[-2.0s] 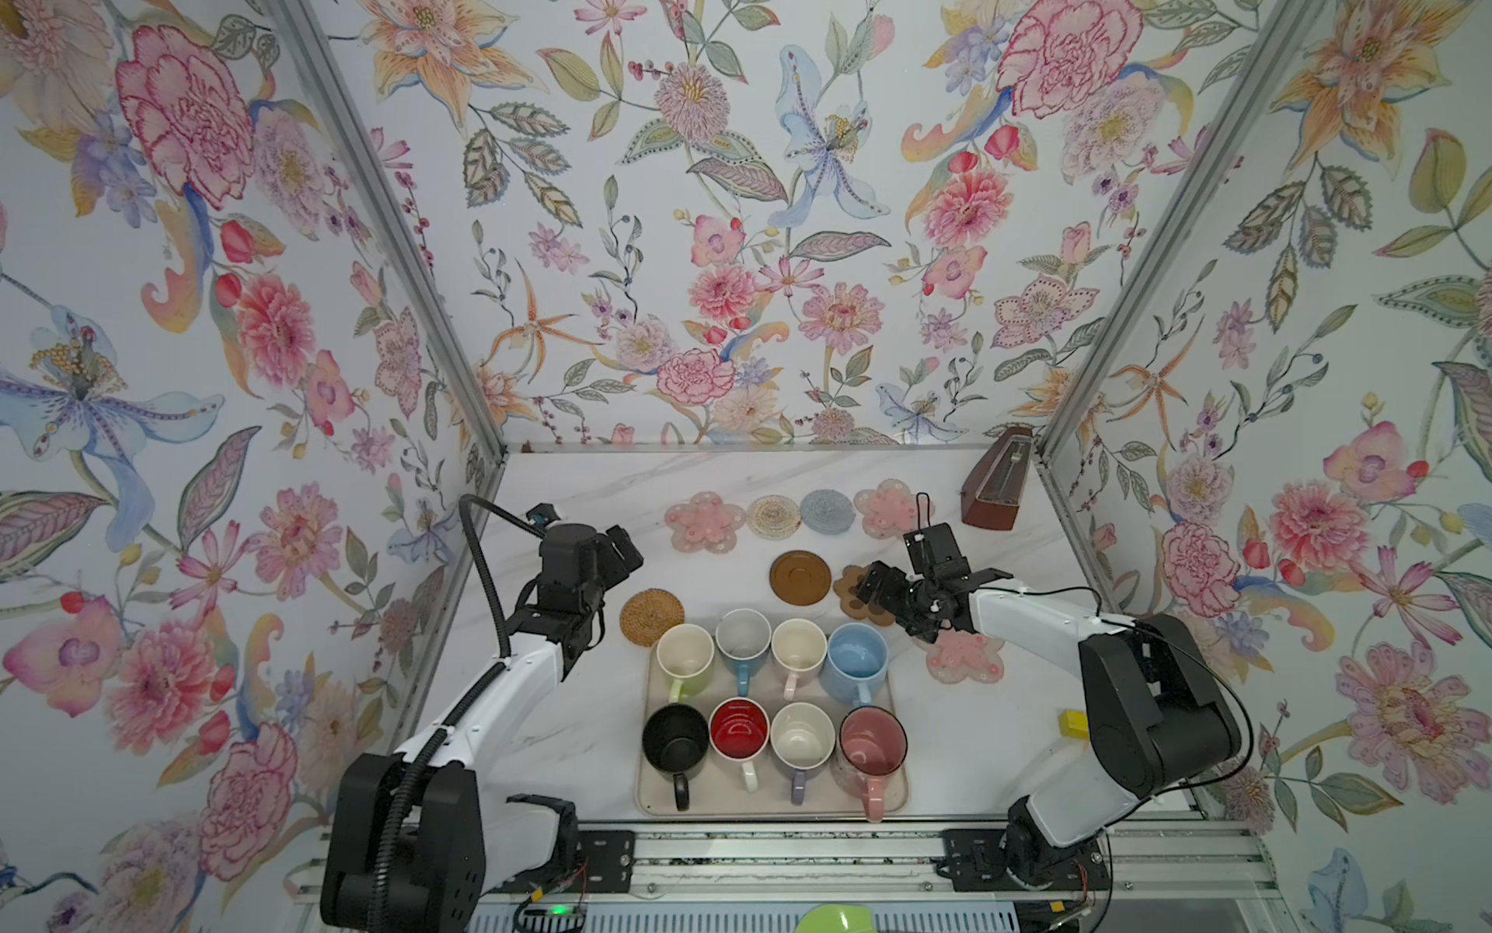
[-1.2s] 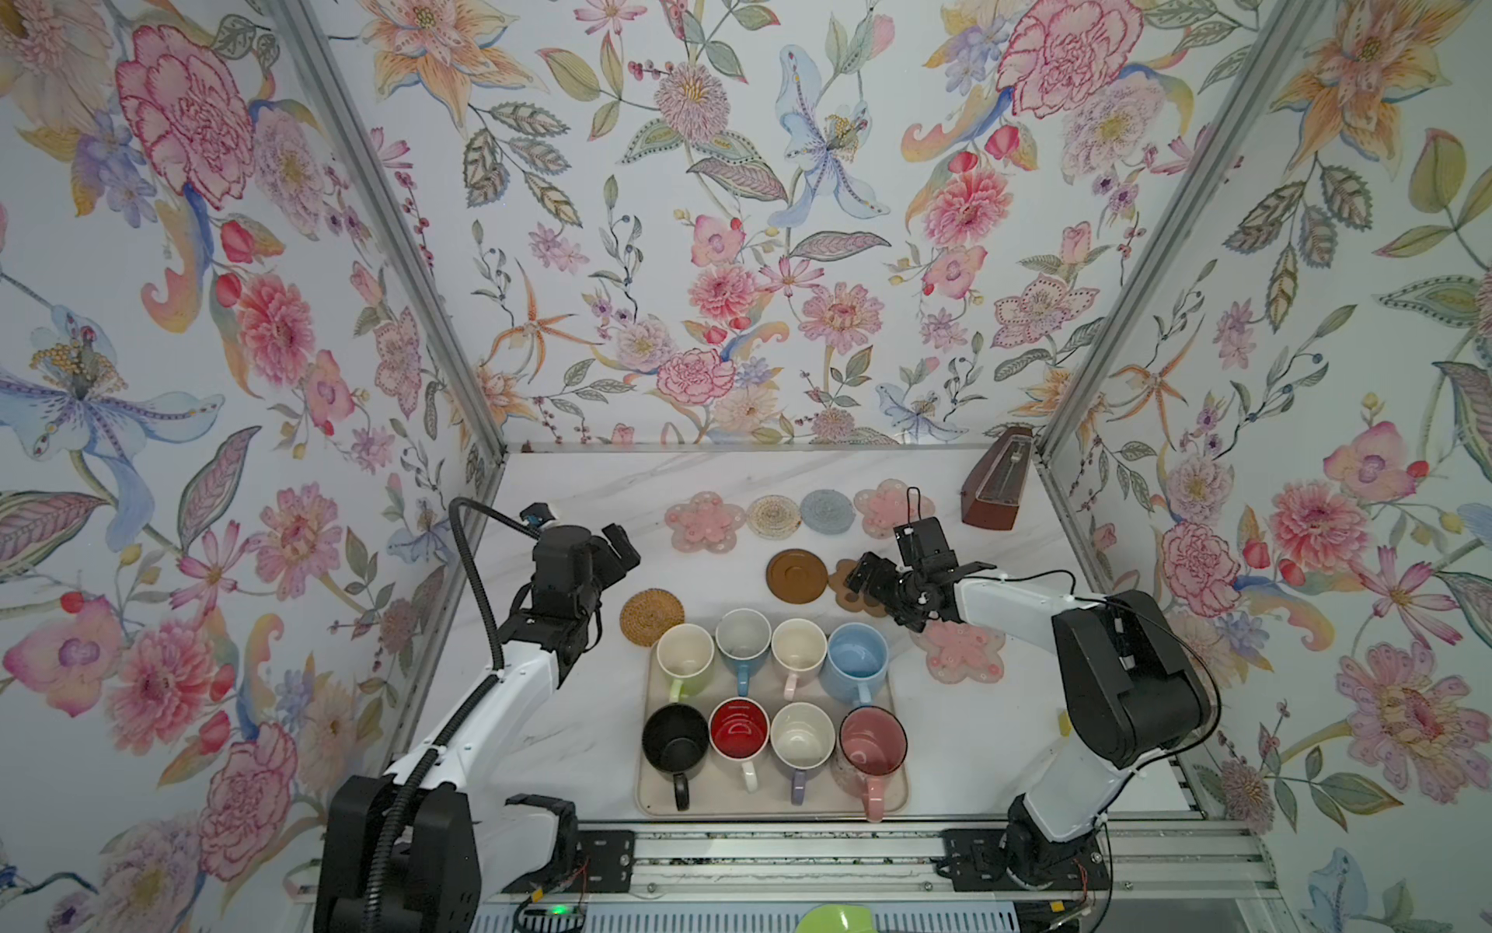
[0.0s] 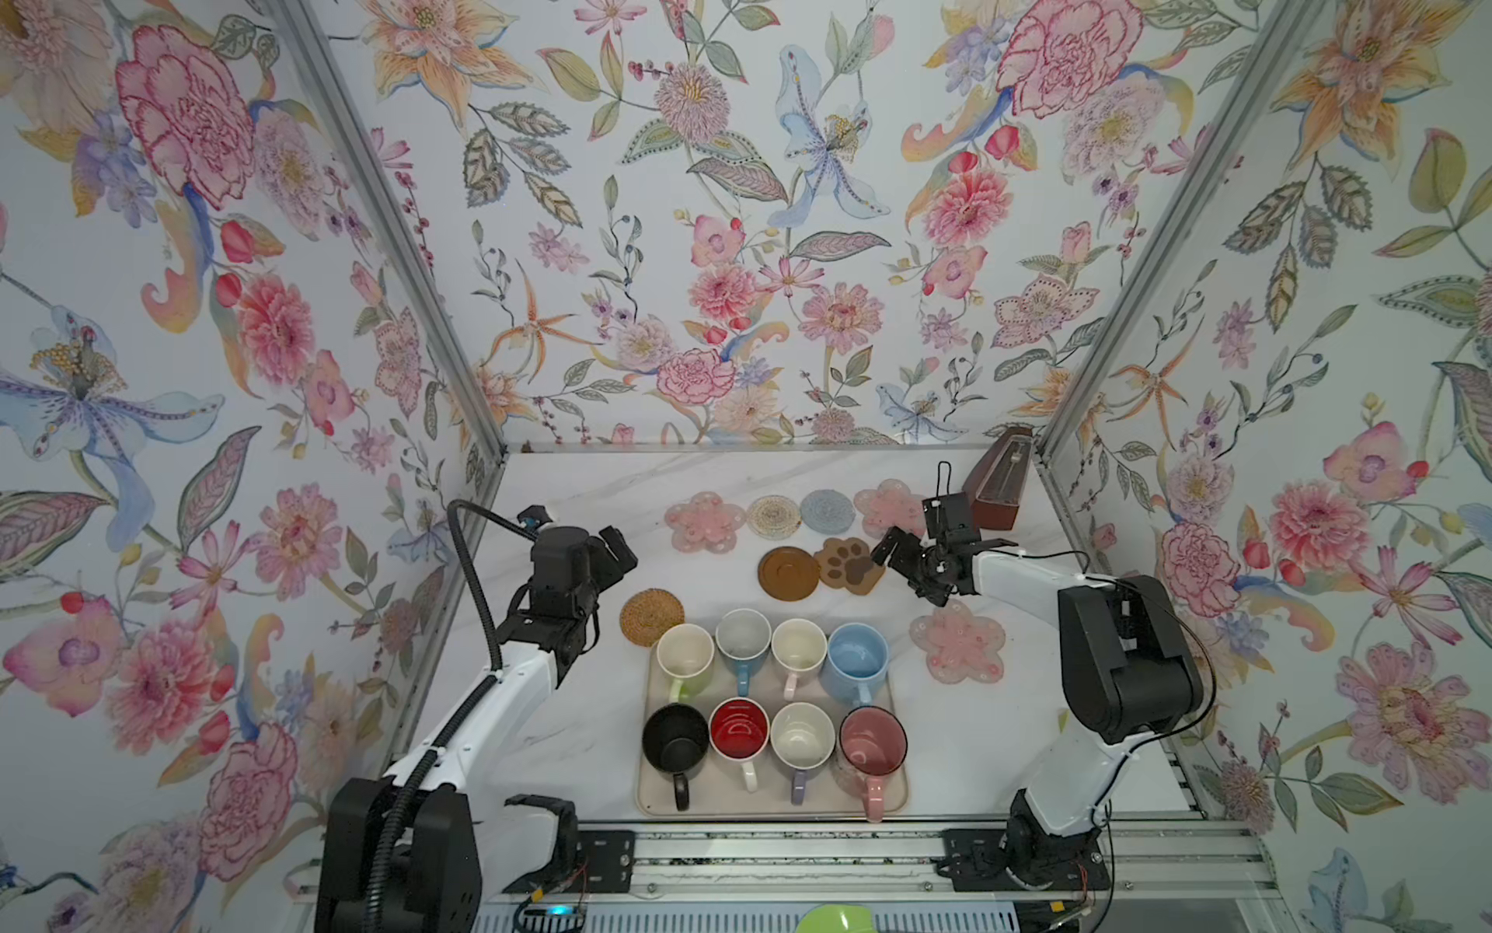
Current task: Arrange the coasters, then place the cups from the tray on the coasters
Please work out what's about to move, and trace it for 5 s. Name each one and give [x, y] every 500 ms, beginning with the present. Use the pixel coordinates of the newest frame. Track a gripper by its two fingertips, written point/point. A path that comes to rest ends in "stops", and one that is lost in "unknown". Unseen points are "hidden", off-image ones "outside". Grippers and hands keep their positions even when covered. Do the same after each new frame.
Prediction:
tan woven round coaster: [650, 616] [650, 616] [650, 616] [650, 616] [650, 616] [650, 616] [650, 616] [650, 616] [652, 616] [661, 611] [681, 599]
left gripper: [611, 527]/[636, 562] [606, 539]/[630, 572] [601, 543]/[627, 578] [601, 544]/[627, 579] [601, 549]/[627, 583] [601, 559]/[627, 592] [604, 576]/[629, 607] [619, 590]/[640, 617] [632, 584]/[654, 610] [646, 573]/[669, 599] [665, 559]/[688, 585]
right gripper: [872, 557]/[893, 529] [862, 543]/[881, 515] [842, 539]/[858, 511] [831, 544]/[848, 516] [839, 543]/[856, 514] [858, 525]/[874, 492] [866, 521]/[883, 489] [876, 524]/[895, 496] [880, 527]/[899, 498] stops

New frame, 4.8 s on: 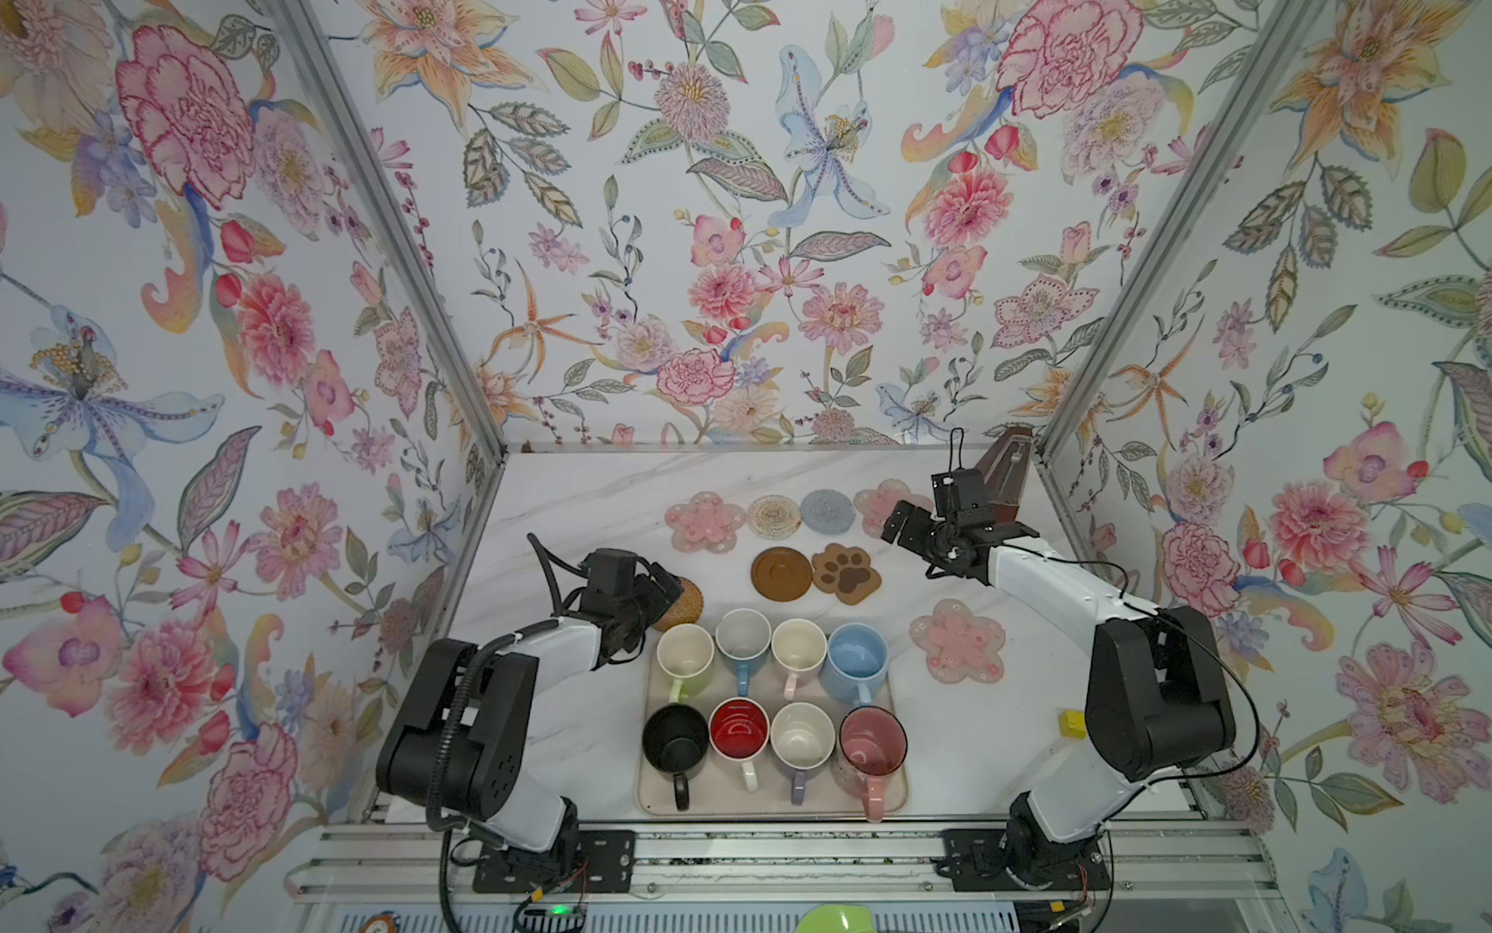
pink flower-shaped coaster: [958, 641] [958, 641] [958, 641] [958, 641] [953, 638] [942, 626] [940, 623] [932, 613] [923, 590] [921, 574] [922, 572]
left gripper: [657, 564]/[681, 590] [676, 550]/[699, 576] [657, 492]/[674, 529] [627, 494]/[649, 539] [618, 497]/[643, 543] [616, 497]/[642, 543] stops
right gripper: [881, 532]/[900, 501] [898, 534]/[918, 501] [931, 592]/[954, 560] [948, 627]/[975, 596] [951, 630]/[979, 600] [940, 626]/[966, 596] [920, 636]/[946, 606] [909, 620]/[935, 592] [893, 599]/[918, 571] [886, 583]/[909, 555] [914, 585]/[937, 557]

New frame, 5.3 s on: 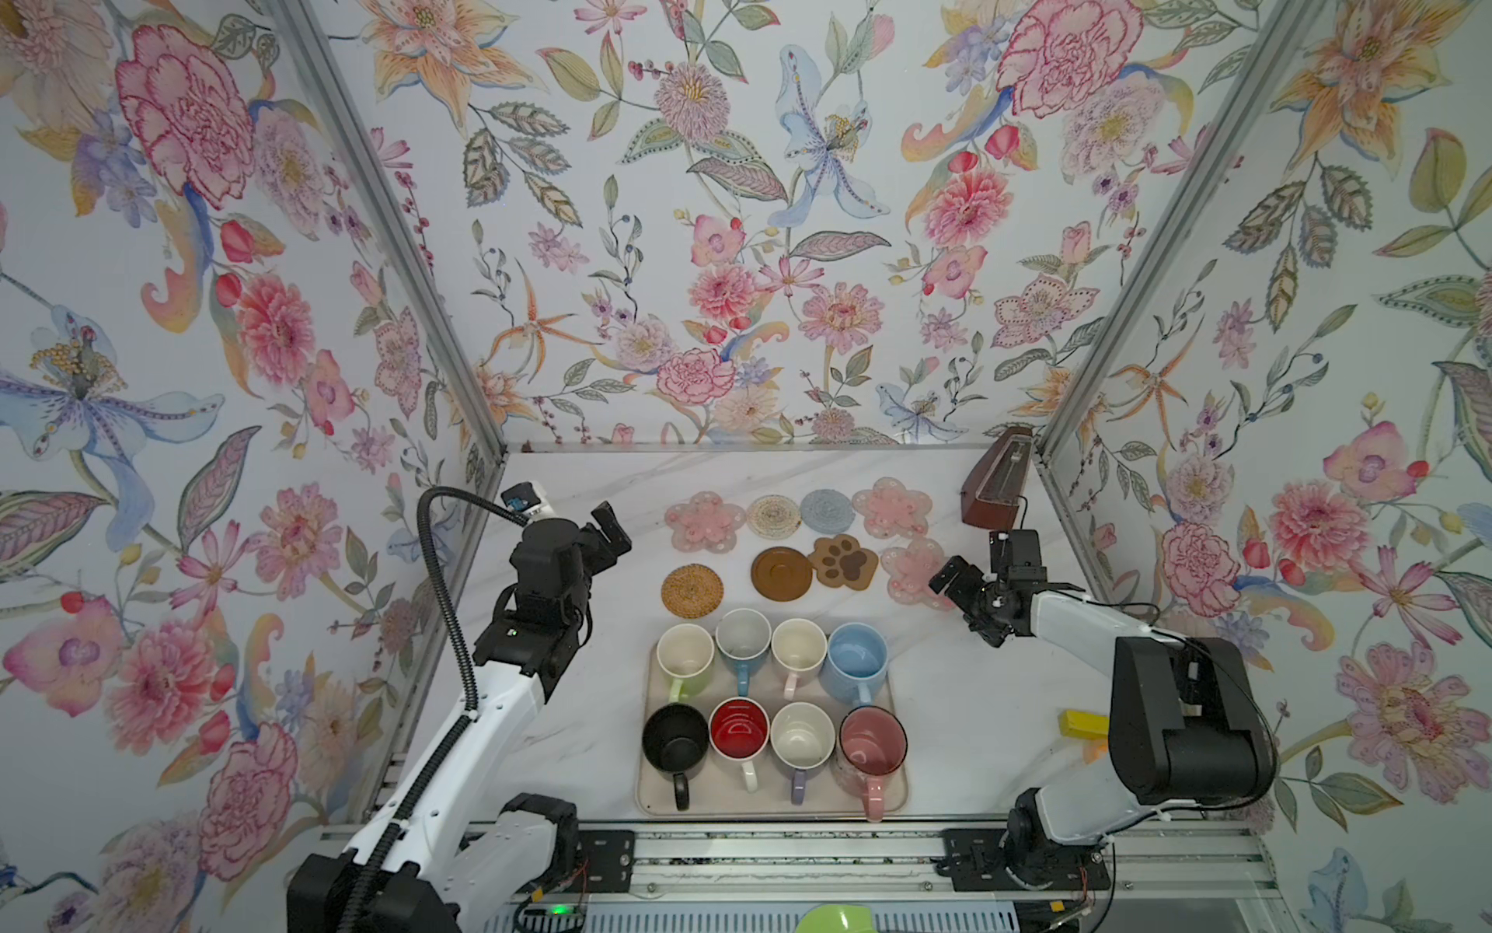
light green mug: [685, 658] [685, 658] [685, 658] [685, 658] [685, 658] [685, 658] [685, 658] [685, 658] [684, 645] [678, 582] [678, 505]
left gripper: [606, 504]/[632, 546] [619, 526]/[640, 567] [641, 567]/[656, 608] [681, 631]/[689, 675] [694, 664]/[702, 702] [682, 679]/[697, 699] [671, 686]/[690, 692] [671, 686]/[685, 690] [671, 673]/[685, 677] [670, 609]/[684, 613] [674, 529]/[688, 531]
right gripper: [930, 585]/[954, 557] [925, 578]/[949, 550] [926, 565]/[952, 536] [931, 554]/[958, 523] [930, 553]/[958, 524] [930, 555]/[958, 526] [930, 557]/[958, 527] [930, 557]/[958, 527] [931, 557]/[959, 526] [937, 554]/[964, 524] [946, 557]/[972, 528]

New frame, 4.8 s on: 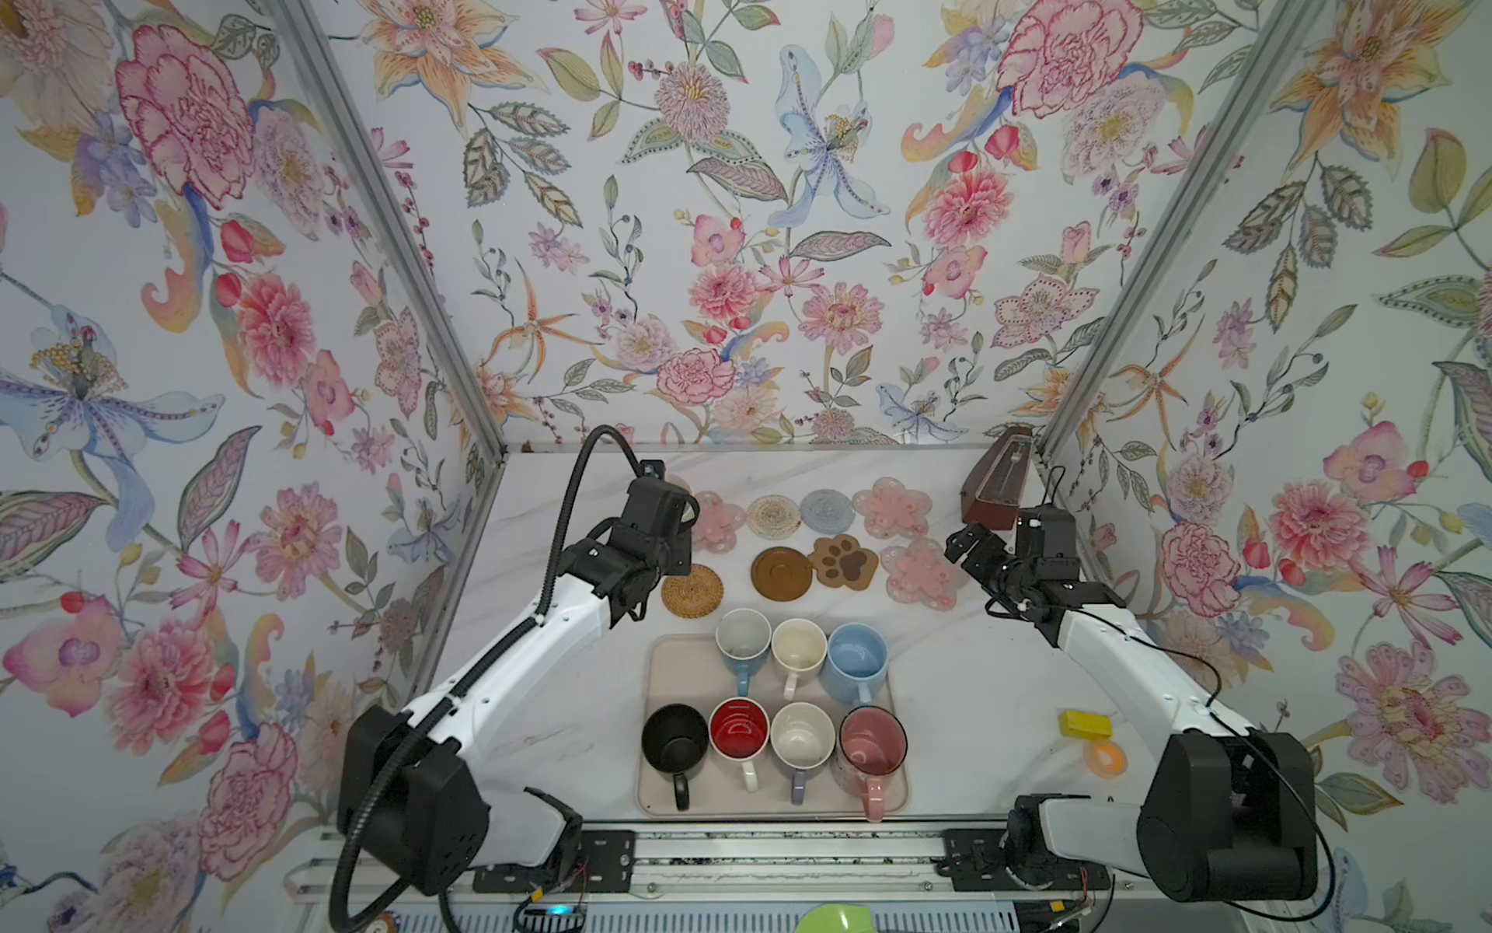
light green mug: [671, 518] [689, 485] [700, 485] [701, 495] stops
left gripper: [667, 543]/[681, 546] [684, 507]/[698, 509] [695, 505]/[709, 508] [695, 512]/[709, 515] [695, 513]/[709, 515] [695, 506]/[714, 515] [696, 489]/[708, 527] [652, 541]/[667, 585] [635, 537]/[654, 584] [625, 536]/[647, 583] [619, 538]/[643, 585]
right gripper: [944, 553]/[970, 522] [950, 564]/[976, 536] [951, 567]/[977, 539] [951, 567]/[977, 539] [951, 567]/[977, 539] [954, 568]/[981, 539] [972, 573]/[1001, 541] [976, 583]/[1003, 551] [900, 655]/[910, 610] [860, 734]/[865, 683] [843, 805]/[848, 754]

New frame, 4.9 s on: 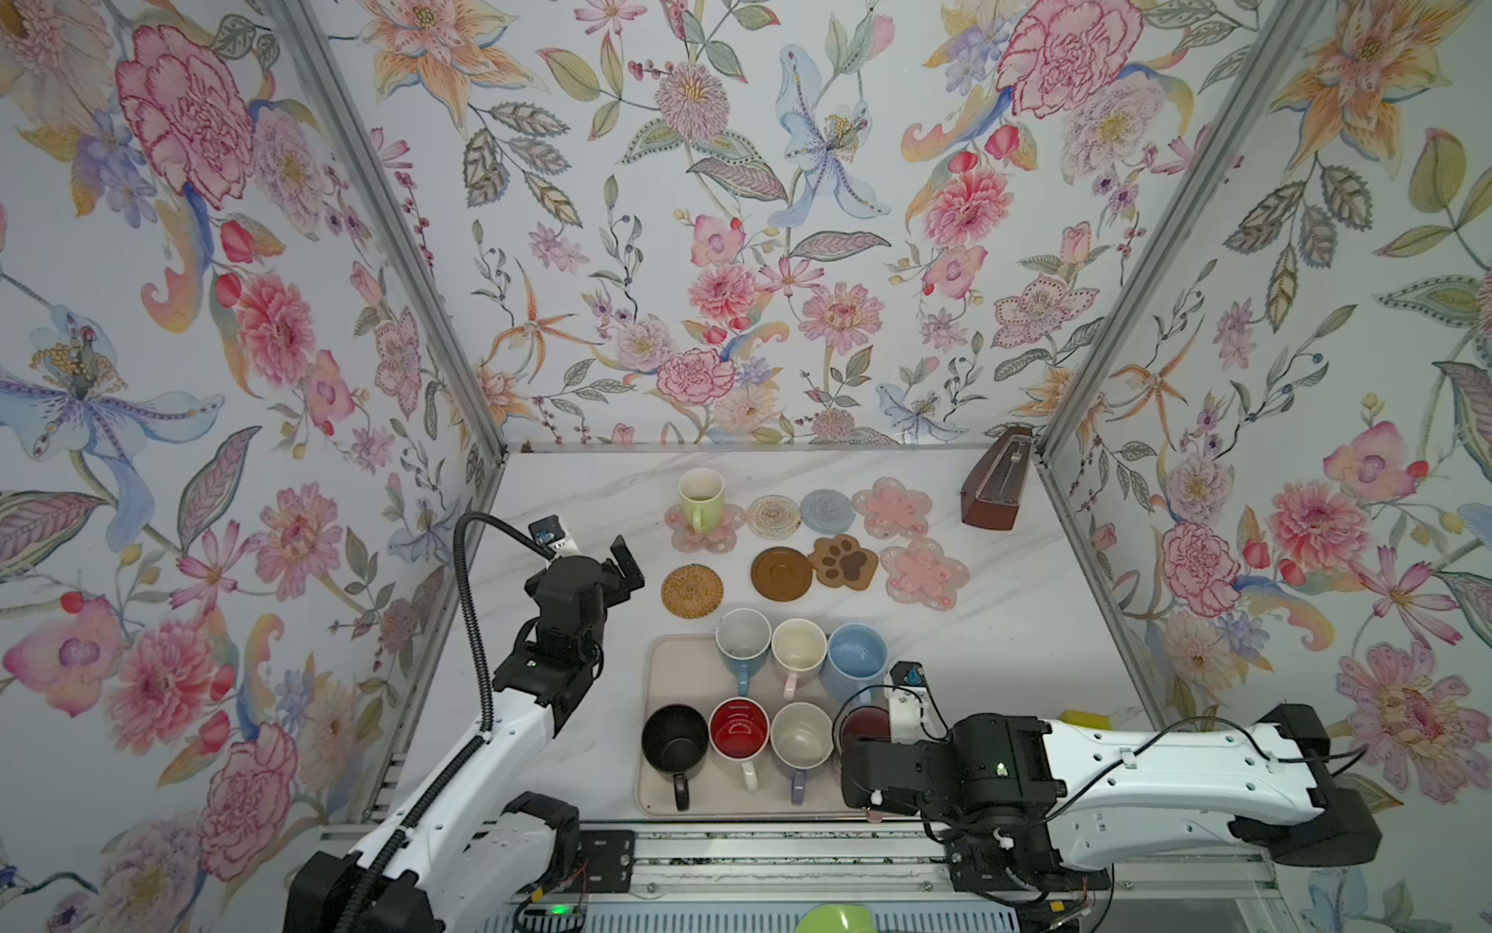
dusty pink mug: [872, 749] [872, 749] [872, 749] [881, 749] [907, 728] [924, 659] [941, 589] [958, 520] [937, 497] [916, 473] [905, 472]
left gripper: [620, 536]/[643, 583] [615, 543]/[641, 590] [613, 546]/[639, 592] [611, 548]/[636, 595] [608, 546]/[634, 592] [607, 555]/[633, 601] [605, 564]/[631, 610] [604, 574]/[629, 618] [606, 580]/[629, 624] stops
right gripper: [844, 800]/[849, 746] [842, 823]/[844, 784] [853, 812]/[863, 791] [874, 802]/[888, 795] [904, 774]/[918, 770] [919, 698]/[933, 695] [934, 622]/[948, 620] [949, 546]/[963, 546] [930, 520]/[944, 520] [911, 494]/[925, 494] [900, 493]/[914, 493]

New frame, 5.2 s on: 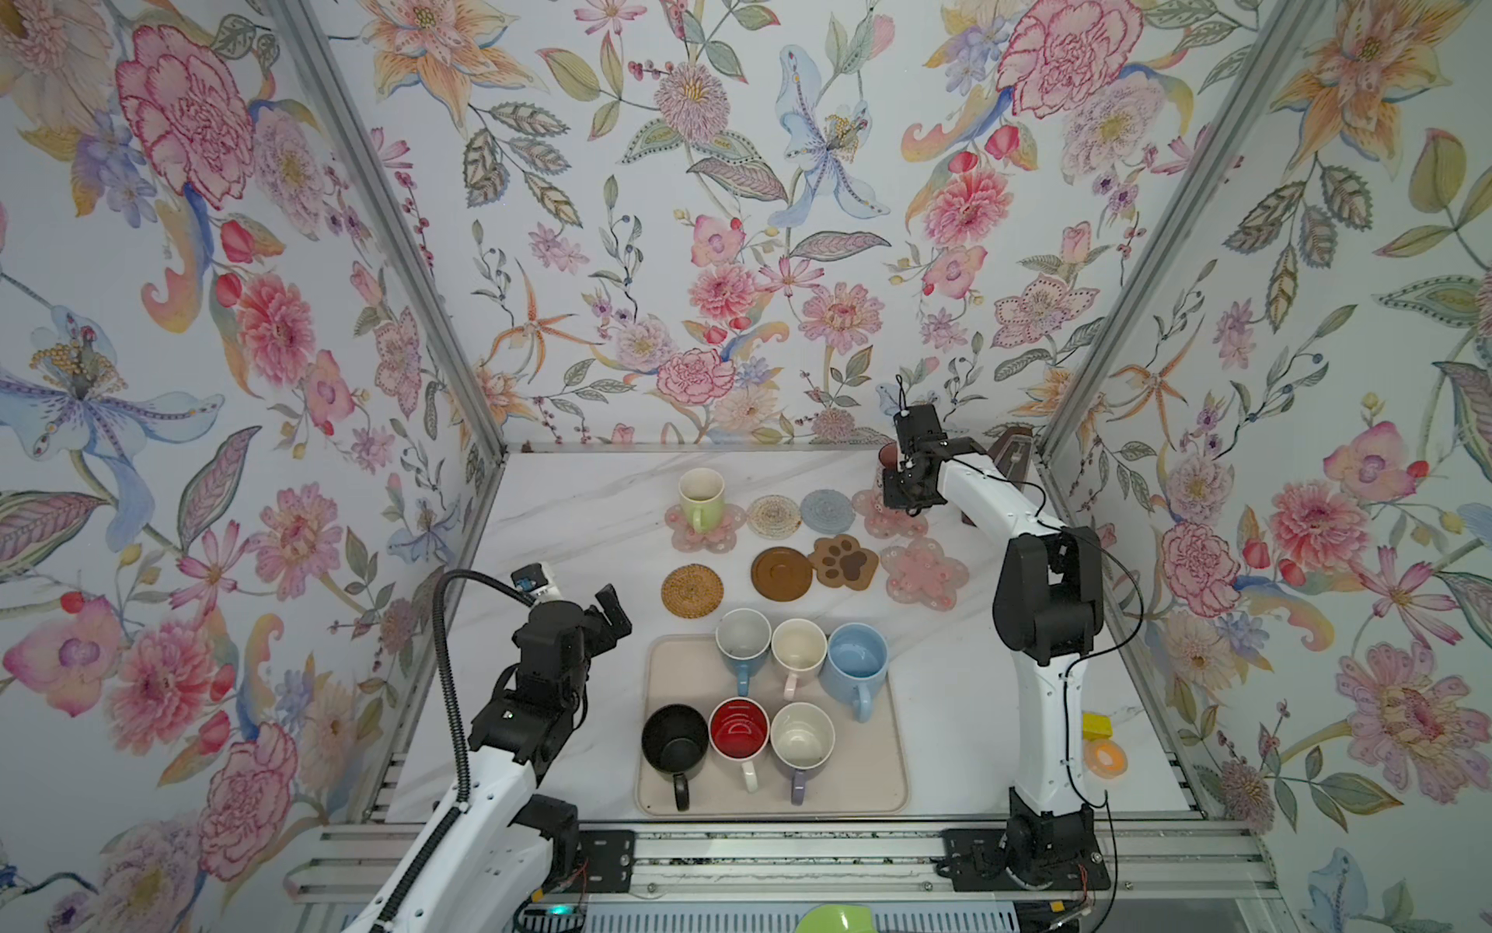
left gripper: [608, 585]/[629, 630] [608, 585]/[629, 630] [608, 585]/[629, 630] [608, 585]/[629, 630] [608, 585]/[629, 630] [610, 587]/[630, 630] [615, 593]/[634, 635] [649, 637]/[661, 683] [677, 678]/[684, 727] [690, 712]/[695, 760] [697, 732]/[702, 779]
right gripper: [895, 492]/[909, 492] [893, 494]/[907, 494] [888, 497]/[902, 497] [888, 504]/[907, 504] [891, 513]/[901, 489] [909, 519]/[919, 483] [946, 523]/[967, 488] [942, 527]/[962, 492] [937, 530]/[956, 495] [930, 533]/[949, 496] [925, 534]/[944, 497]

